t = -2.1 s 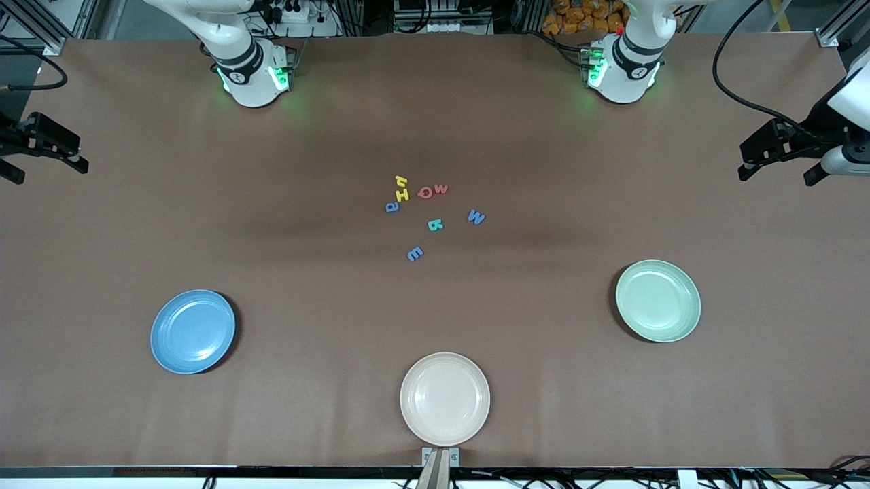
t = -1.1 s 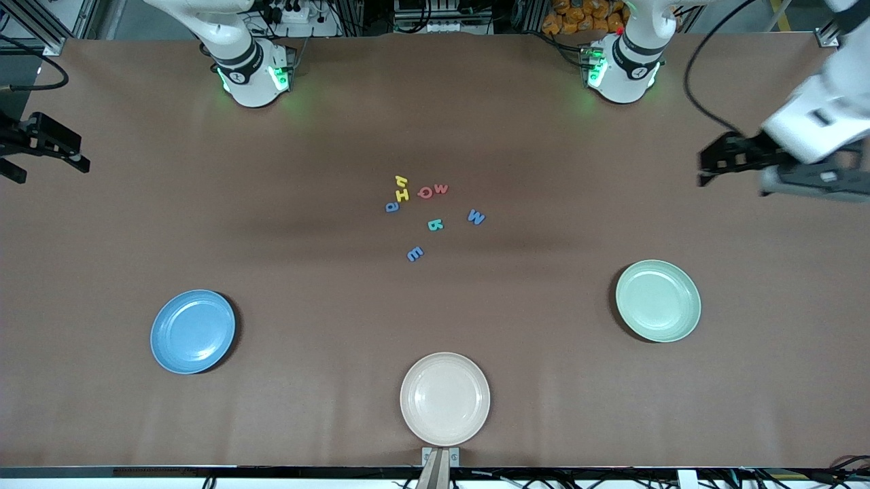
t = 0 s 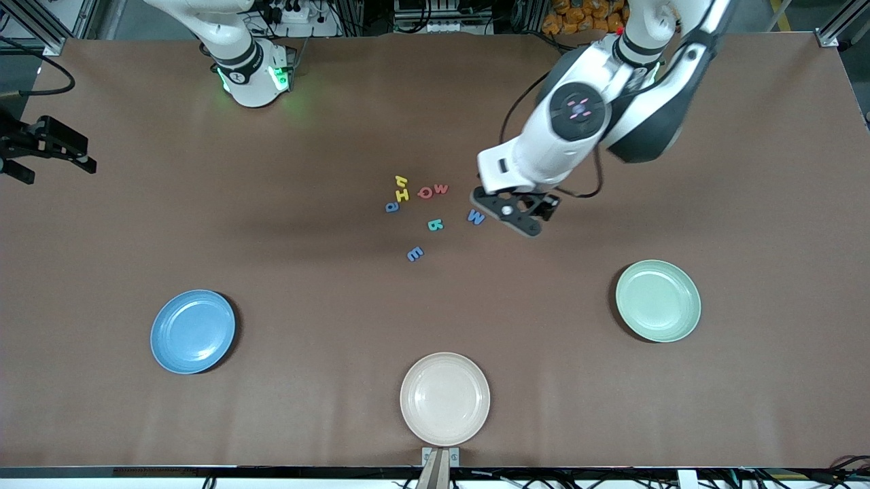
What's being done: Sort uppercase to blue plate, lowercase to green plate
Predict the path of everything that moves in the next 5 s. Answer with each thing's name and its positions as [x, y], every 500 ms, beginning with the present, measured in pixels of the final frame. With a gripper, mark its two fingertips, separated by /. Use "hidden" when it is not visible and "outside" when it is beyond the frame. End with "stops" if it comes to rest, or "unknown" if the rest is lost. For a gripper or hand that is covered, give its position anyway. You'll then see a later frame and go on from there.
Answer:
robot's left gripper: [488, 190]/[526, 213] [454, 190]/[490, 207] [414, 199]/[444, 220] [402, 220]/[428, 241] [400, 236]/[421, 253] [404, 244]/[421, 258] [405, 243]/[420, 256] [408, 248]/[415, 254] [410, 263]/[418, 269] [486, 284]/[497, 290] [591, 278]/[602, 282]
robot's right gripper: [38, 179]/[95, 170] [39, 179]/[95, 170] [39, 180]/[96, 170] [40, 180]/[96, 170] [40, 180]/[97, 170] [40, 180]/[97, 170] [40, 180]/[97, 170] [40, 180]/[97, 170] [41, 180]/[97, 170] [89, 186]/[141, 172] [173, 200]/[220, 188]

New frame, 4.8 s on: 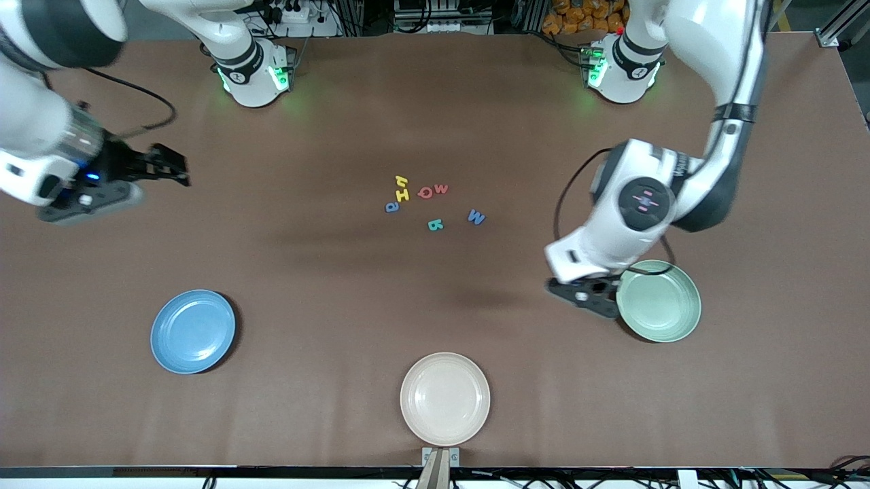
robot's left gripper: [565, 283]/[576, 288] [613, 275]/[625, 277] [635, 278]/[646, 279] [645, 285]/[655, 286] [644, 288]/[662, 290] [644, 293]/[683, 299] [654, 292]/[694, 298] [660, 290]/[700, 297] [657, 290]/[697, 297] [653, 289]/[693, 297] [648, 289]/[688, 297]
robot's right gripper: [140, 198]/[188, 183] [210, 211]/[254, 201] [240, 229]/[282, 222] [239, 231]/[282, 224] [210, 232]/[256, 226] [258, 249]/[301, 242] [347, 220]/[384, 214] [397, 207]/[432, 204] [413, 216]/[446, 212] [411, 224]/[444, 218] [413, 226]/[446, 219]

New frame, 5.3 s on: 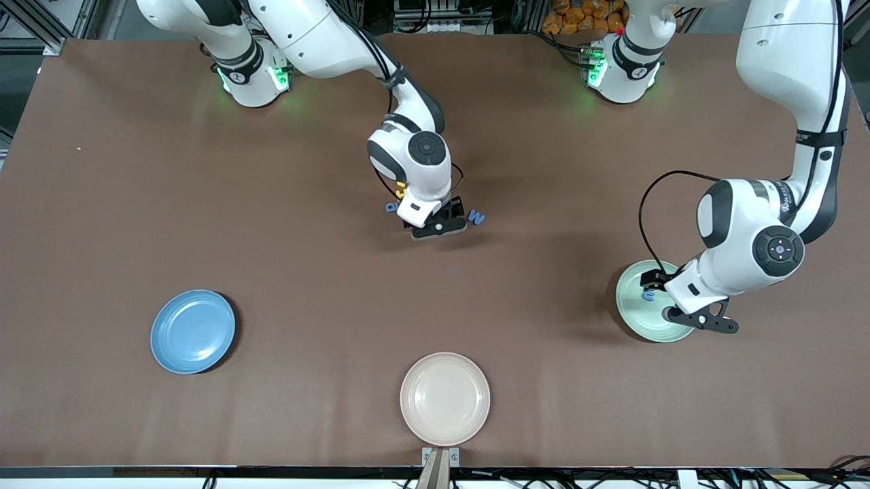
teal foam letter R: hidden hidden hidden hidden hidden [367, 285] hidden hidden [198, 353] stops
robot's left gripper: [647, 289]/[687, 297] [647, 289]/[687, 297] [646, 289]/[686, 297] [646, 289]/[686, 297] [630, 288]/[669, 299] [579, 276]/[614, 297] [510, 249]/[537, 279] [406, 221]/[431, 252] [368, 202]/[385, 226] [370, 199]/[384, 221] [380, 195]/[391, 216]
robot's right gripper: [417, 228]/[449, 221] [418, 229]/[451, 222] [421, 227]/[449, 221] [429, 225]/[443, 222] [408, 247]/[422, 245] [297, 308]/[313, 307] [193, 339]/[210, 335] [170, 345]/[196, 339] [152, 343]/[193, 335] stops

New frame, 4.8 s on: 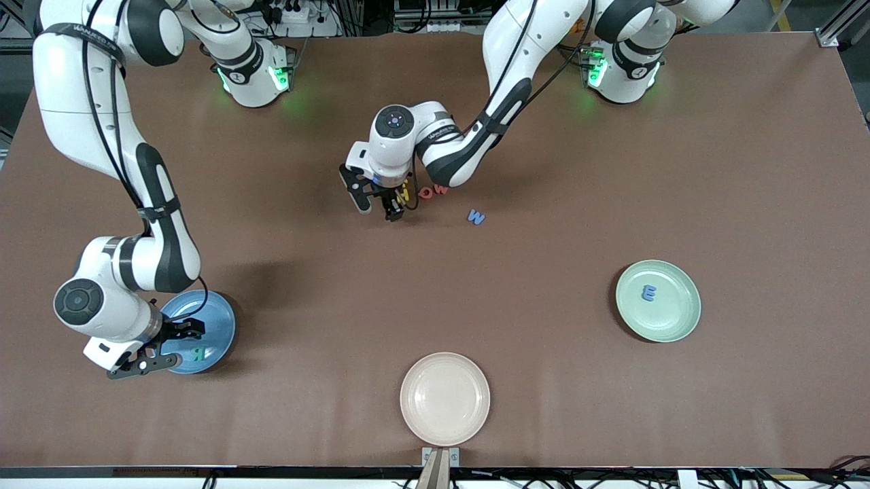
robot's left gripper: [375, 196]/[387, 217] [382, 196]/[393, 216] [384, 199]/[392, 214] [386, 204]/[390, 212] [401, 228]/[407, 236] [495, 268]/[506, 275] [607, 279]/[619, 282] [662, 288]/[673, 292] [659, 300]/[671, 304] [665, 305]/[704, 321] [672, 307]/[718, 328]
robot's right gripper: [156, 344]/[196, 336] [158, 344]/[198, 335] [159, 344]/[198, 336] [159, 344]/[198, 336] [176, 348]/[215, 340] [288, 329]/[326, 326] [400, 267]/[437, 265] [448, 211]/[483, 216] [452, 202]/[483, 214] [455, 207]/[484, 224] [461, 210]/[489, 227]

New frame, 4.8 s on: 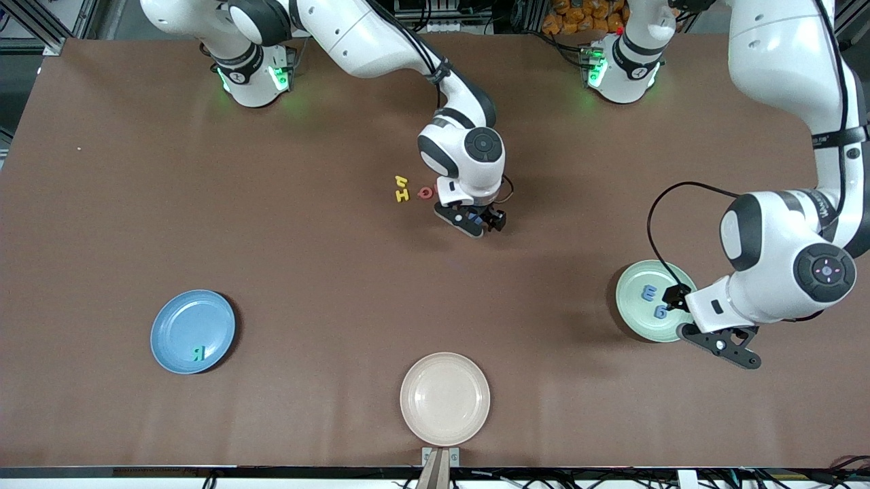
blue foam letter W: [476, 217] [476, 217] hidden hidden hidden hidden hidden hidden [179, 338] stops
robot's left gripper: [670, 308]/[713, 328] [676, 292]/[724, 312] [674, 286]/[722, 306] [672, 284]/[719, 304] [665, 282]/[711, 303] [594, 265]/[633, 291] [491, 228]/[521, 259] [442, 193]/[460, 226] [441, 170]/[451, 202] stops
robot's right gripper: [460, 210]/[488, 227] [462, 210]/[490, 227] [463, 212]/[486, 227] [470, 216]/[482, 223] [452, 234]/[465, 240] [317, 293]/[333, 296] [226, 316]/[243, 313] [170, 336]/[187, 329] [151, 343]/[186, 325] stops

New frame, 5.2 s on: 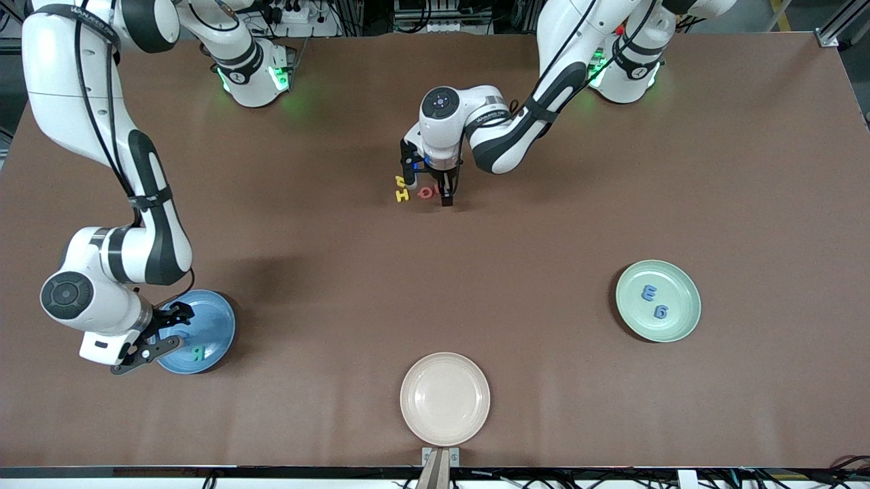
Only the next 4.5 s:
robot's left gripper: [441, 178]/[445, 202] [438, 178]/[442, 199] [438, 181]/[440, 196] [447, 197]/[449, 206] [523, 236]/[530, 245] [620, 268]/[631, 274] [651, 276]/[662, 281] [650, 289]/[662, 294] [646, 295]/[680, 309] [629, 296]/[671, 313]
robot's right gripper: [145, 340]/[184, 322] [146, 340]/[184, 322] [146, 340]/[184, 322] [153, 339]/[191, 321] [227, 316]/[266, 308] [332, 272]/[370, 274] [408, 212]/[445, 214] [416, 195]/[450, 208] [411, 194]/[435, 221] [401, 188]/[422, 214]

